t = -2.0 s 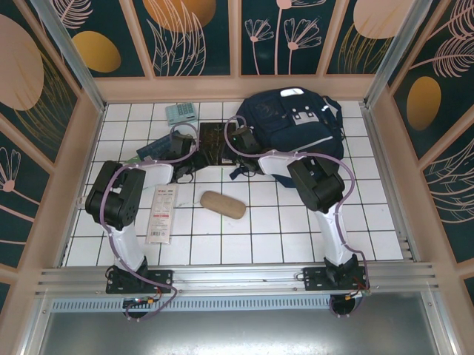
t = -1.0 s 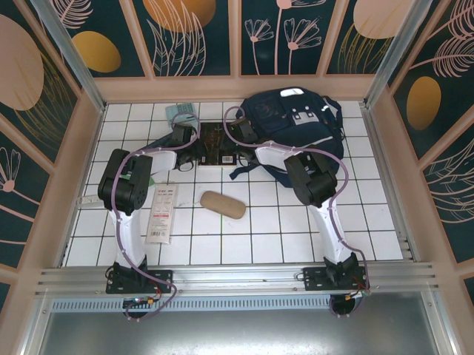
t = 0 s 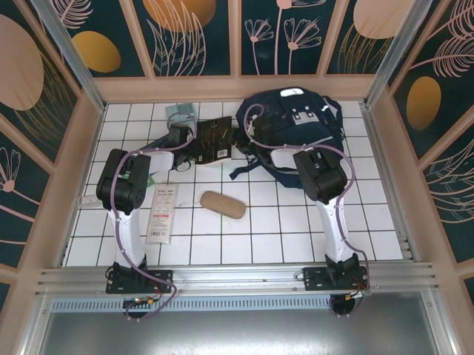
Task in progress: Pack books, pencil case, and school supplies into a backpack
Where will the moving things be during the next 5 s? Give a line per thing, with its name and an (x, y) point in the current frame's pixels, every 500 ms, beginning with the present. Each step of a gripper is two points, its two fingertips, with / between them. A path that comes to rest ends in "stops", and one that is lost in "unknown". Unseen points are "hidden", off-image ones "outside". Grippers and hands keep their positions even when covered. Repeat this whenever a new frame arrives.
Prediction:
black and gold book: (214, 141) (215, 139) (221, 142) (251, 134) (312, 138) (353, 148) (356, 153) (359, 158) (361, 160) (363, 158) (348, 161)
left gripper: (201, 149)/(202, 152) (203, 149)/(204, 152) (210, 143)/(212, 150) (226, 134)/(228, 143) (265, 142)/(264, 152) (296, 156)/(291, 166) (301, 163)/(296, 172) (305, 170)/(301, 178) (307, 170)/(303, 175) (305, 157)/(303, 160) (303, 138)/(301, 140)
right gripper: (231, 134)/(232, 143) (230, 138)/(231, 147) (233, 144)/(233, 149) (259, 145)/(260, 150) (310, 157)/(310, 162) (340, 168)/(340, 173) (343, 172)/(343, 176) (346, 175)/(346, 179) (348, 177)/(348, 181) (349, 177)/(349, 182) (341, 182)/(341, 186)

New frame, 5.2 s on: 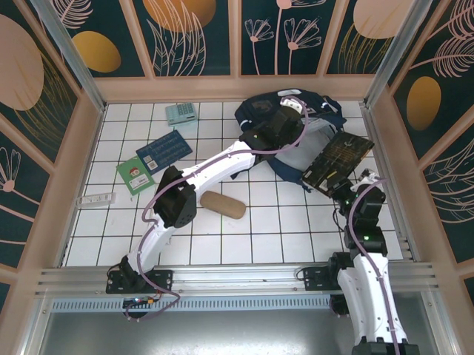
black and gold book: (338, 164) (324, 158) (320, 141) (318, 139) (322, 146) (325, 149) (323, 142) (322, 136) hidden hidden hidden
left gripper: (301, 129)/(300, 131) (298, 131)/(296, 134) (295, 133)/(294, 135) (295, 133)/(293, 135) (295, 133)/(294, 136) (297, 136)/(295, 138) (298, 140)/(297, 143) stops
right gripper: (335, 185)/(335, 189) (326, 176)/(326, 180) (325, 161)/(325, 165) (322, 160)/(322, 165) (320, 163)/(320, 167) (318, 160)/(318, 164) (314, 153)/(314, 157) (307, 148)/(307, 153) (297, 149)/(297, 154) stops

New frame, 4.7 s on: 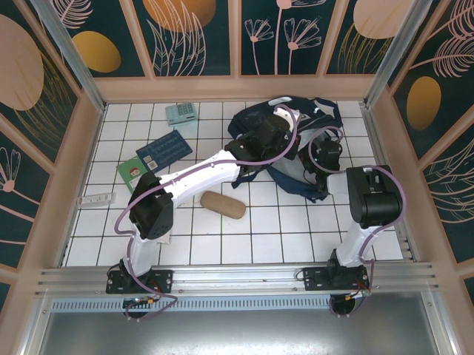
dark blue book: (164, 152) (164, 152) (164, 152) (164, 152) (164, 152) (164, 152) (164, 152) (168, 153) (185, 153) (193, 152) (193, 152)
left gripper: (298, 143)/(296, 145) (297, 143)/(295, 145) (291, 147)/(290, 150) (283, 134)/(279, 144) (229, 126)/(228, 139) (176, 127)/(174, 138) (164, 126)/(161, 135) (163, 130)/(161, 138) (182, 137)/(181, 145) (194, 141)/(193, 149) (194, 141)/(193, 149)
right gripper: (300, 147)/(300, 156) (298, 149)/(298, 158) (303, 157)/(303, 166) (310, 157)/(307, 167) (273, 154)/(270, 164) (236, 158)/(236, 169) (229, 158)/(229, 170) (229, 158)/(229, 170) (229, 157)/(228, 169) (219, 149)/(218, 160) (207, 148)/(207, 158)

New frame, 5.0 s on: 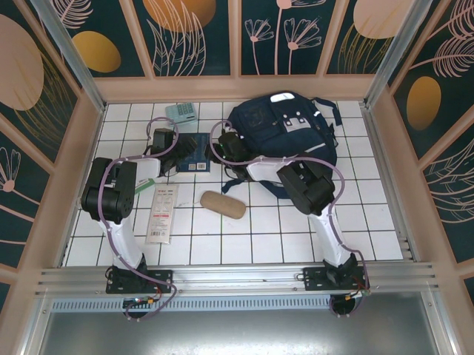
dark blue book: (193, 152) (193, 152) (194, 152) (200, 152) (201, 152) (201, 152) (200, 149) (202, 147) (215, 151) (263, 150) (310, 149)
left gripper: (194, 141)/(193, 149) (194, 142)/(193, 151) (192, 143)/(191, 152) (188, 154)/(188, 158) (188, 154)/(188, 158) (188, 154)/(188, 158) (189, 155)/(189, 158) (192, 154)/(192, 158) (202, 153)/(202, 159) (235, 157)/(233, 164) (267, 160)/(264, 170)
right gripper: (207, 148)/(207, 158) (200, 146)/(200, 156) (202, 144)/(201, 154) (204, 146)/(203, 155) (203, 145)/(202, 154) (205, 143)/(205, 153) (205, 138)/(203, 148) (202, 142)/(202, 151) (220, 153)/(220, 157) (262, 155)/(262, 160) (304, 158)/(304, 162)

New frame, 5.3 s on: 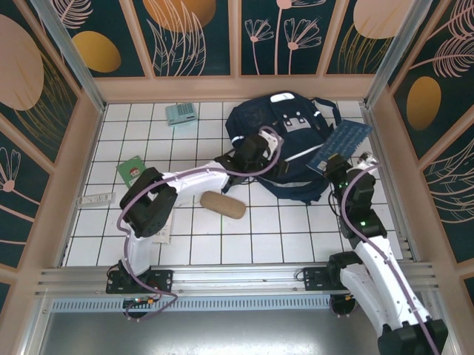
dark blue book: (339, 148) (345, 155) (352, 162) (352, 168) (334, 164) (319, 152) hidden hidden hidden hidden hidden
left gripper: (287, 163)/(282, 174) (293, 170)/(290, 178) (300, 176)/(297, 182) (308, 166)/(305, 169) (309, 148)/(307, 150) (306, 145)/(305, 148) (302, 146)/(301, 148) (299, 146)/(298, 149) (298, 147)/(297, 150) (297, 149)/(295, 152) (294, 153)/(292, 156)
right gripper: (330, 159)/(330, 163) (335, 165)/(335, 169) (340, 171)/(340, 175) (342, 177)/(342, 181) (329, 172)/(329, 176) (315, 159)/(315, 163) (303, 150)/(303, 155) (298, 147)/(298, 153) (297, 146)/(297, 153) (299, 146)/(298, 154) (304, 148)/(301, 158)

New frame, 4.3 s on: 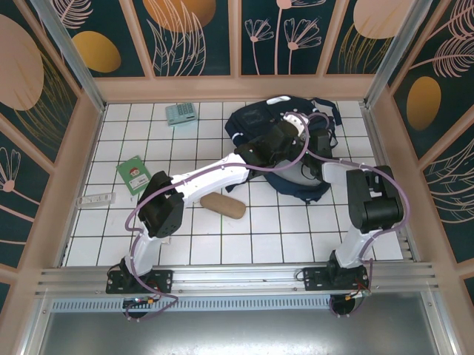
small green book: (136, 175) (136, 175) (136, 175) (136, 175) (136, 175) (136, 175) (136, 175) (140, 173) (155, 169) (166, 168) (169, 168)
left gripper: (298, 148)/(296, 150) (295, 151)/(293, 154) (292, 155)/(290, 158) (280, 155)/(278, 160) (232, 142)/(232, 152) (176, 141)/(173, 151) (156, 152)/(154, 161) (152, 155)/(149, 163) (168, 151)/(169, 160) (179, 151)/(182, 160) (185, 150)/(187, 161)
right gripper: (297, 145)/(297, 153) (302, 147)/(300, 157) (307, 150)/(303, 160) (303, 152)/(298, 163) (264, 153)/(261, 164) (231, 157)/(230, 169) (227, 158)/(227, 170) (225, 159)/(225, 171) stops

